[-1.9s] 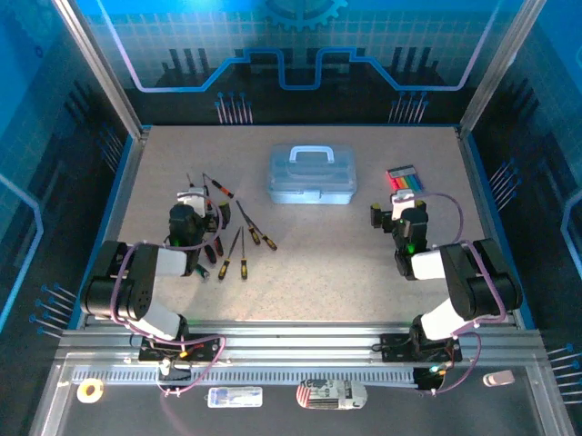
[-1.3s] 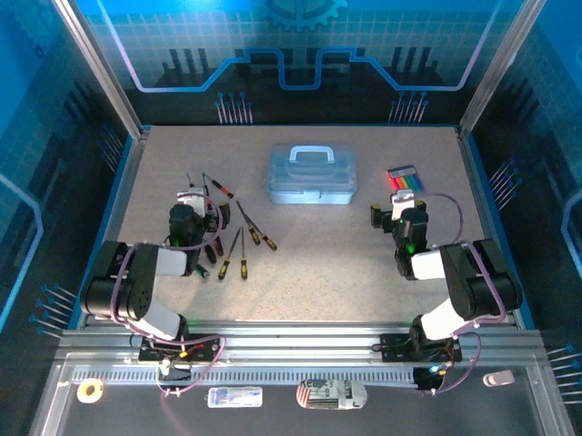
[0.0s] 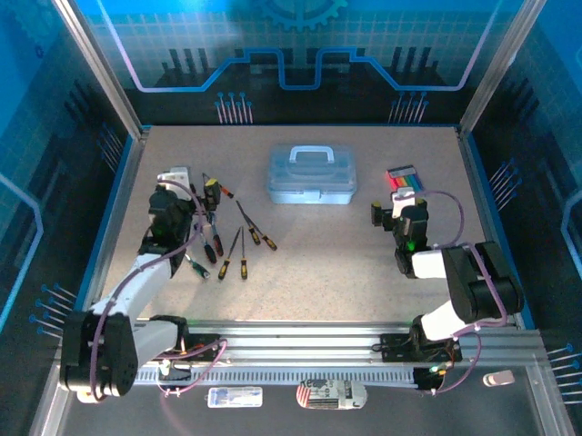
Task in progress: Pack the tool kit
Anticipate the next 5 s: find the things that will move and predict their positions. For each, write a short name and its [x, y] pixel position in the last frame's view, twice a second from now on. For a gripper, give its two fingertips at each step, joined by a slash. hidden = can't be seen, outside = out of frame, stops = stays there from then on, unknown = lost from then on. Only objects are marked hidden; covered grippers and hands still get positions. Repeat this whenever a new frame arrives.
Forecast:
blue toolbox with clear lid: [312, 174] [312, 174] [312, 174] [313, 175] [317, 175] [320, 176] [321, 176] [322, 176] [326, 174] [328, 188] [329, 194]
robot's left gripper: [177, 181]/[210, 181] [158, 179]/[184, 161] [207, 164]/[233, 150] [255, 171]/[279, 165] [272, 182]/[292, 178] [300, 217]/[320, 217] [271, 172]/[297, 173] [267, 158]/[292, 158] [280, 157]/[301, 158] [285, 177]/[305, 178] [288, 201]/[309, 199]
robot's right gripper: [380, 203]/[412, 200] [366, 168]/[398, 163] [376, 190]/[396, 194] [370, 194]/[388, 198] [369, 197]/[385, 201] [371, 196]/[388, 201] [370, 195]/[387, 200] [368, 194]/[385, 199] [366, 197]/[382, 202] [363, 193]/[380, 197] [365, 184]/[381, 188]

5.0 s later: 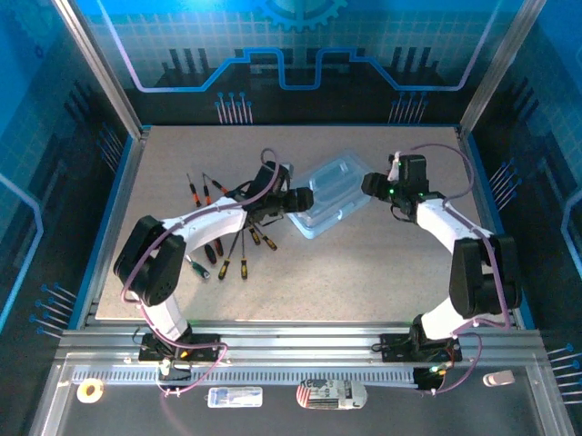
blue toolbox with clear lid: [329, 194] [324, 195] [319, 196] [318, 196] [316, 197] [314, 197] [313, 197] [312, 197] [312, 197] [310, 195] [309, 193]
robot's left gripper: [288, 201]/[310, 200] [309, 239]/[333, 244] [277, 179]/[304, 181] [277, 176]/[302, 177] [278, 176]/[303, 177] [301, 190]/[326, 195] [288, 185]/[315, 190] [280, 176]/[308, 182] [288, 183]/[315, 190] [287, 181]/[309, 186] [284, 181]/[305, 184]
robot's right gripper: [365, 183]/[381, 188] [356, 173]/[371, 177] [356, 186]/[372, 190] [356, 198]/[371, 202] [351, 202]/[365, 207] [345, 201]/[360, 205] [348, 194]/[363, 198] [353, 202]/[366, 208] [352, 203]/[364, 209] [348, 204]/[358, 211] [341, 200]/[346, 208]

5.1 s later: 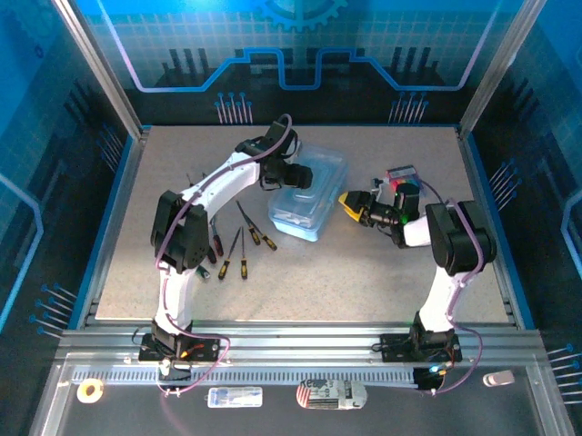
blue toolbox with clear lid: [308, 193] [307, 192] [307, 191] [306, 191] [306, 191] [306, 190] [306, 189] [308, 190] [311, 192] [327, 198] [332, 199]
robot's left gripper: [284, 180]/[304, 183] [282, 180]/[303, 183] [282, 181]/[303, 182] [282, 181]/[303, 182] [282, 181]/[302, 183] [280, 180]/[301, 182] [280, 178]/[302, 181] [283, 178]/[305, 182] [288, 181]/[310, 183] [302, 188]/[324, 187] [305, 192]/[325, 188]
robot's right gripper: [340, 199]/[345, 208] [339, 196]/[340, 204] [334, 196]/[335, 205] [332, 193]/[332, 202] [330, 191]/[330, 201] [330, 189]/[329, 201] [341, 179]/[340, 188] [354, 186]/[353, 193] [361, 181]/[370, 187] [357, 197]/[369, 202] [349, 191]/[359, 198]

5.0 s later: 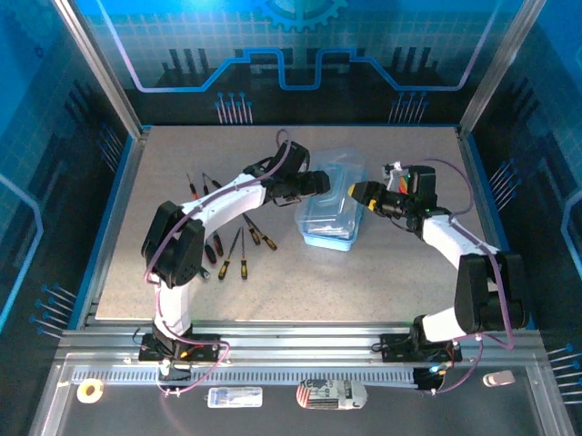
blue toolbox with clear lid: [332, 199] [335, 200] [336, 199] [332, 198] [329, 198] [329, 198] [328, 198] [328, 198] [326, 199] [323, 200] [320, 201]
robot's left gripper: [305, 192]/[325, 188] [306, 194]/[327, 188] [300, 196]/[328, 193] [285, 202]/[312, 199] [281, 199]/[306, 197] [276, 198]/[300, 190] [283, 193]/[306, 183] [283, 190]/[307, 180] [285, 193]/[308, 185] [283, 197]/[305, 192] [274, 200]/[294, 195]
robot's right gripper: [349, 191]/[359, 198] [347, 187]/[354, 194] [345, 182]/[351, 189] [328, 177]/[335, 182] [316, 180]/[325, 184] [306, 185]/[316, 189] [311, 185]/[324, 186] [353, 176]/[369, 180] [359, 198]/[374, 204] [352, 200]/[364, 205] [353, 208]/[364, 213]

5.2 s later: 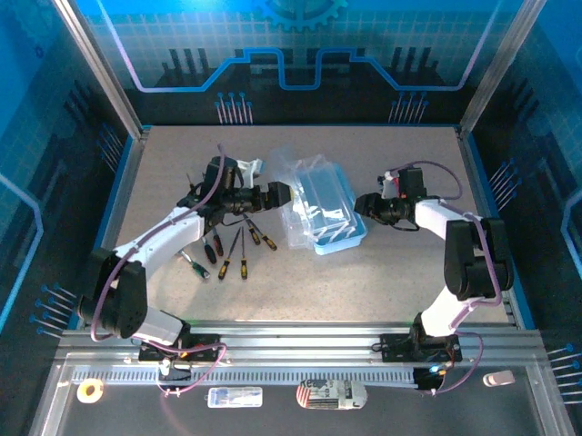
blue toolbox with clear lid: [318, 201] [320, 201] [324, 194] [325, 186] [324, 182] stops
robot's left gripper: [272, 201]/[292, 195] [264, 204]/[284, 198] [268, 203]/[284, 193] [263, 188]/[279, 176] [256, 195]/[272, 181] [248, 201]/[265, 185] [239, 201]/[259, 186] [206, 204]/[231, 187] [182, 255]/[202, 237] [174, 260]/[185, 248] [181, 262]/[188, 254]
robot's right gripper: [354, 209]/[364, 213] [359, 207]/[364, 210] [367, 207]/[370, 209] [370, 202]/[374, 205] [369, 199]/[374, 202] [367, 196]/[373, 199] [364, 192]/[370, 196] [371, 176]/[382, 181] [344, 192]/[348, 191] [336, 207]/[340, 206] [334, 208]/[338, 207]

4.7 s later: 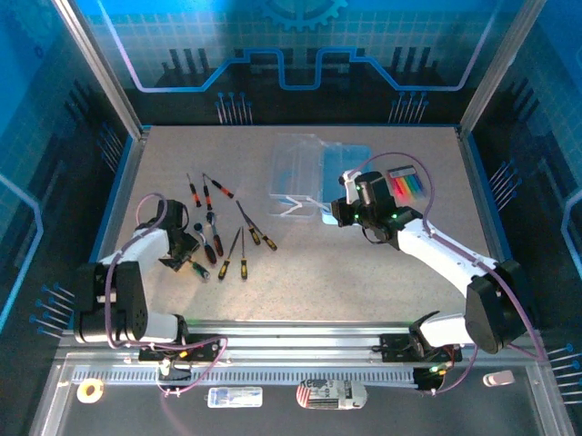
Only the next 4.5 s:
green-handled ratchet wrench: [192, 262] [192, 263] [191, 254] [196, 245] [221, 231] [231, 227] [241, 222] [246, 221] [260, 205] [323, 172]
robot's left gripper: [179, 262]/[190, 251] [181, 262]/[185, 257] [183, 248]/[185, 246] [188, 236]/[190, 235] [217, 220]/[218, 219] [238, 214]/[239, 214] [241, 212]/[243, 211] [230, 211]/[245, 201] [204, 230]/[228, 213] [212, 250]/[234, 233]
robot's right gripper: [334, 206]/[338, 205] [335, 209]/[339, 208] [329, 214]/[342, 211] [319, 219]/[334, 213] [279, 222]/[292, 211] [251, 242]/[263, 234] [245, 238]/[253, 234] [248, 236]/[251, 235] [262, 229]/[265, 228] [334, 176]/[337, 177]

